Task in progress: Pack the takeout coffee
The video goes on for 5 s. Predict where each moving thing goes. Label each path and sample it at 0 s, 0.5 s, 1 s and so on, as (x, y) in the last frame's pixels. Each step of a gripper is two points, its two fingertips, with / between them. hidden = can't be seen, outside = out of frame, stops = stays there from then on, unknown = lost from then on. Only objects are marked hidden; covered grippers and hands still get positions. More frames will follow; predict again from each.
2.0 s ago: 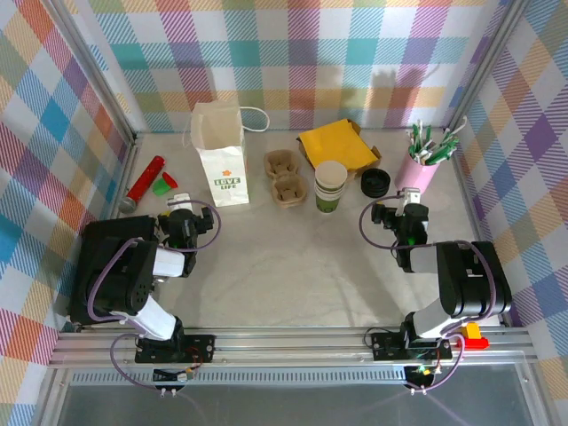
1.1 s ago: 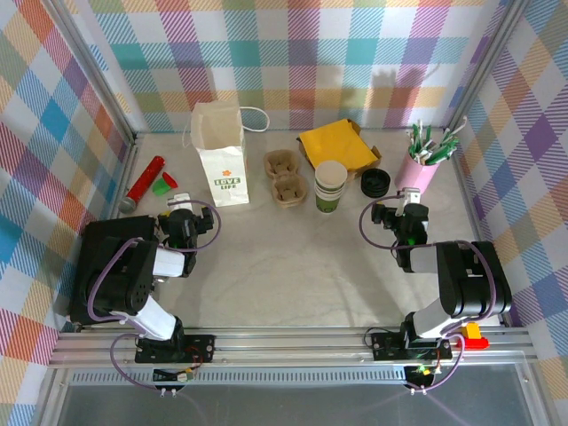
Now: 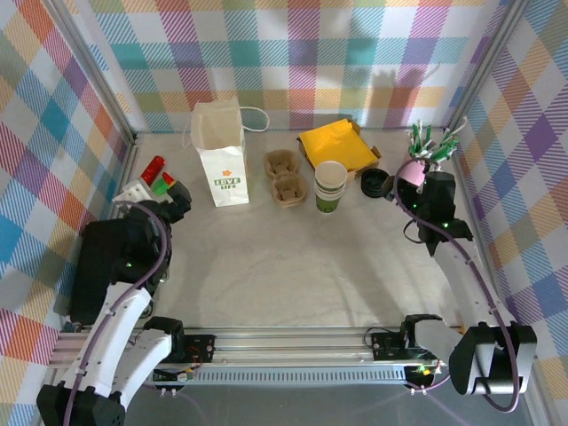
green paper cup: (330, 181) (330, 181) (330, 181) (330, 181) (330, 181) (332, 179) (335, 159) (305, 211) (289, 249) (286, 263) (287, 259)
robot's left gripper: (144, 203)/(174, 185) (170, 212)/(197, 195) (180, 213)/(207, 200) (182, 212)/(209, 200) (181, 213)/(208, 201) (181, 213)/(208, 201) (179, 213)/(207, 201) (176, 212)/(204, 200) (175, 212)/(202, 201) stops
robot's right gripper: (391, 183)/(419, 197) (351, 172)/(378, 185) (338, 173)/(355, 178) (343, 175)/(349, 177) (343, 175)/(350, 177) (346, 177)/(347, 178) (351, 159)/(352, 159) (331, 186)/(332, 186) (303, 239)/(304, 239) (299, 255)/(300, 255) (300, 251)/(301, 251)

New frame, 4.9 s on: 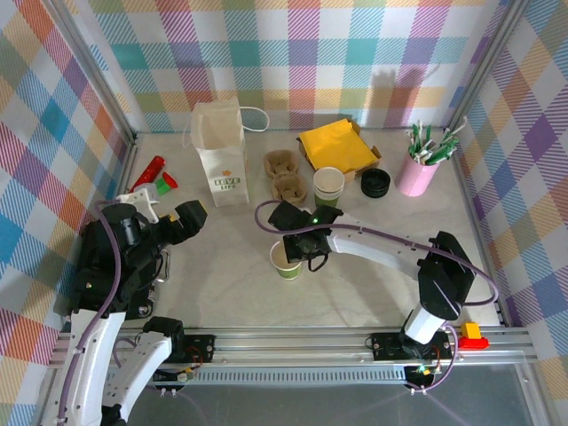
black plastic cup lid: (375, 181) (375, 181) hidden hidden hidden (375, 181) (375, 181) (376, 181) (377, 182) (377, 179) (371, 169)
robot's left gripper: (174, 216)/(202, 205) (174, 216)/(202, 205) (172, 214)/(200, 203) (175, 213)/(202, 203) (185, 209)/(208, 200) (189, 209)/(210, 201) (189, 210)/(210, 202) (188, 214)/(210, 206) (186, 215)/(209, 206) (186, 215)/(209, 206) (191, 213)/(213, 205)
robot's right gripper: (300, 251)/(301, 251) (297, 251)/(305, 250) (300, 236)/(315, 234) (346, 193)/(366, 197) (365, 183)/(383, 193) (362, 174)/(379, 180) (359, 177)/(374, 180) (360, 177)/(372, 178) (363, 180)/(369, 181) (363, 179)/(364, 180) (360, 161)/(362, 161)

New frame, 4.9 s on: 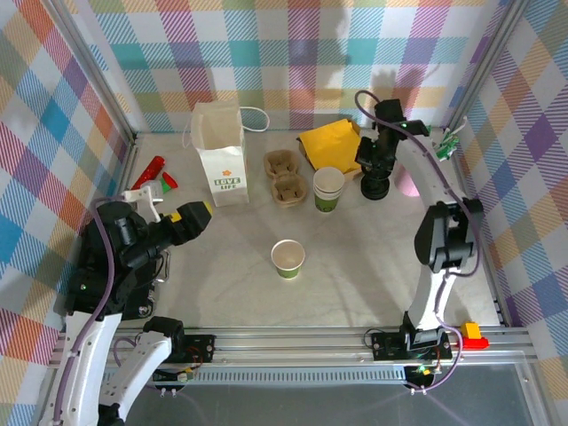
black plastic cup lid: (378, 167) (344, 179) (320, 192) (314, 199) (311, 201) (311, 202) (304, 203) (292, 208) (284, 216) (280, 217) (277, 217)
robot's left gripper: (188, 214)/(210, 205) (218, 211)/(240, 210) (277, 211)/(303, 223) (298, 207)/(321, 219) (308, 208)/(319, 214) (309, 209)/(315, 212) (297, 207)/(302, 209) (284, 216)/(288, 215) (278, 223)/(282, 220) (274, 225)/(277, 221) (272, 224)/(275, 220)
robot's right gripper: (364, 163)/(365, 163) (340, 164)/(341, 166) (312, 185)/(313, 186) (308, 191)/(309, 193) (304, 193)/(305, 195) (306, 192)/(308, 195) (331, 186)/(343, 188) (321, 223)/(337, 207) (299, 258)/(311, 230) (290, 243)/(302, 221) (290, 242)/(299, 224)

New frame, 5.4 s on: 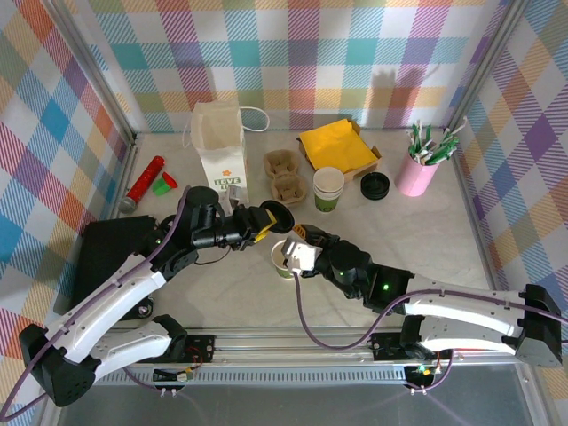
black plastic cup lid: (276, 217) (276, 217) (275, 217) (275, 215) (279, 214) (288, 218) (295, 232) (295, 251) (293, 253) stops
robot's left gripper: (272, 225)/(274, 220) (271, 225)/(274, 220) (271, 225)/(274, 221) (270, 224)/(274, 218) (250, 220)/(260, 207) (212, 219)/(227, 214) (223, 232)/(239, 230) (238, 244)/(254, 242) (241, 242)/(256, 239) stops
robot's right gripper: (289, 241)/(295, 229) (288, 237)/(293, 227) (287, 232)/(290, 225) (289, 226)/(290, 225) (294, 228)/(295, 227) (304, 229)/(305, 229) (307, 246)/(308, 246) (307, 257)/(308, 257) (304, 257)/(305, 257) stops

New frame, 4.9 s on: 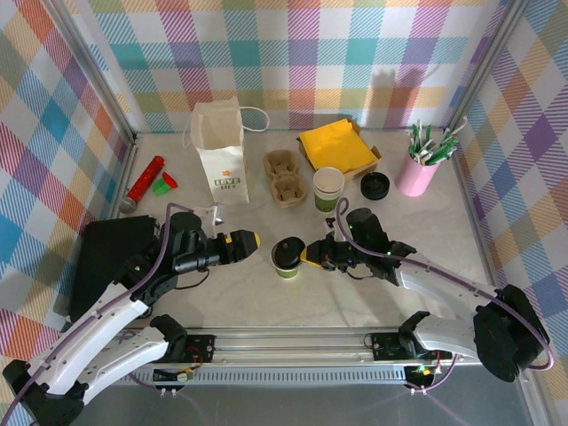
robot's left gripper: (244, 243)/(258, 239) (245, 243)/(260, 240) (245, 243)/(260, 239) (245, 243)/(260, 240) (245, 244)/(260, 240) (248, 249)/(264, 245) (262, 259)/(277, 258) (269, 262)/(284, 261) (270, 258)/(285, 257) (261, 252)/(280, 252) (259, 249)/(278, 250)
robot's right gripper: (302, 257)/(303, 259) (301, 259)/(303, 260) (301, 260)/(304, 262) (300, 260)/(304, 263) (300, 260)/(304, 263) (298, 254)/(303, 258) (304, 249)/(313, 252) (307, 249)/(317, 253) (306, 250)/(316, 254) (303, 251)/(313, 254) (303, 253)/(312, 256)

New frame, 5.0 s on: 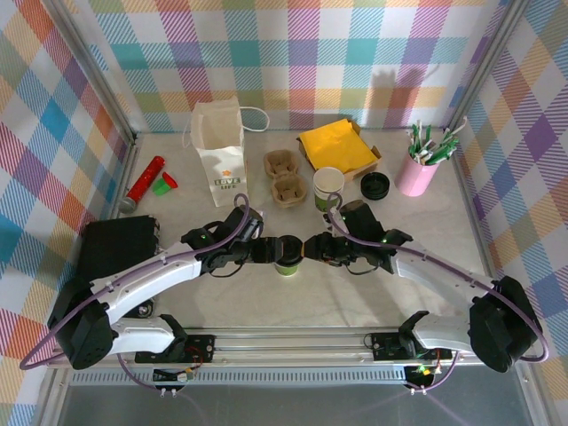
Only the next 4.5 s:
robot's right gripper: (303, 253)/(312, 256) (300, 254)/(308, 257) (299, 253)/(307, 256) (296, 244)/(306, 248) (296, 245)/(307, 248) (296, 246)/(306, 249) (296, 247)/(306, 249) (296, 246)/(306, 249) (293, 246)/(304, 248) (298, 244)/(310, 245)

